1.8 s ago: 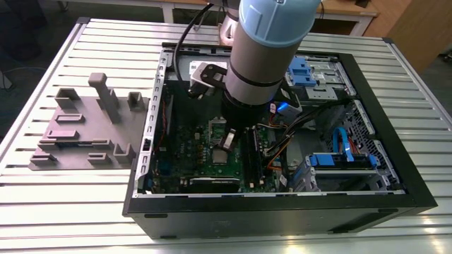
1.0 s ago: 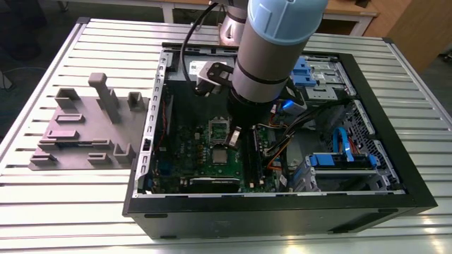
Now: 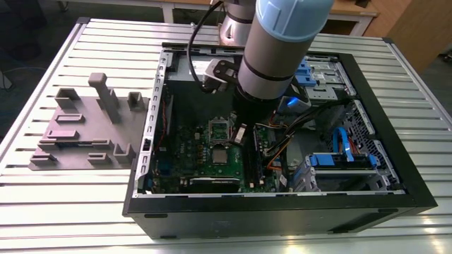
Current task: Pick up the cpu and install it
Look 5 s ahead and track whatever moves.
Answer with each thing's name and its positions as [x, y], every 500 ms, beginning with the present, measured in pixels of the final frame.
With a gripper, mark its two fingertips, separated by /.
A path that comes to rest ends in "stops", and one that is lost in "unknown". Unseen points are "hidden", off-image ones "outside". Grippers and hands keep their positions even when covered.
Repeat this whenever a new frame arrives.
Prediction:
gripper: [241, 142]/[241, 142] [242, 141]/[242, 141] [242, 137]/[242, 137] [241, 133]/[241, 134] [242, 133]/[242, 133] [243, 133]/[243, 133] [243, 131]/[243, 131] [243, 129]/[243, 129] [243, 125]/[243, 125] stops

